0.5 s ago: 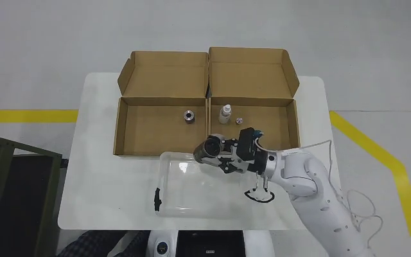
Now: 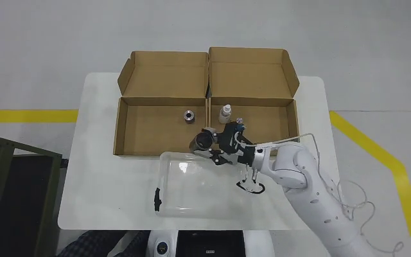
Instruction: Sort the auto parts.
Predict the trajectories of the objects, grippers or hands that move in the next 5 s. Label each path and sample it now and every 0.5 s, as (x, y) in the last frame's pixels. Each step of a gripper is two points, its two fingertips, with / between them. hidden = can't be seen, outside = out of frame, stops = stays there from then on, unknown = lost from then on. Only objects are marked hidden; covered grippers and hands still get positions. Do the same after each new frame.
dark hollow metal cylinder: (201, 142) (196, 138) (192, 134) (187, 130) (189, 132) stops
robot's right gripper: (195, 150)/(201, 134) (185, 142)/(192, 126) (181, 137)/(188, 122) (182, 134)/(189, 120) (182, 137)/(189, 123) (182, 139)/(190, 122) (180, 138)/(187, 119) (181, 136)/(191, 114) (205, 153)/(222, 122) (240, 156)/(270, 121) (278, 156)/(314, 128)

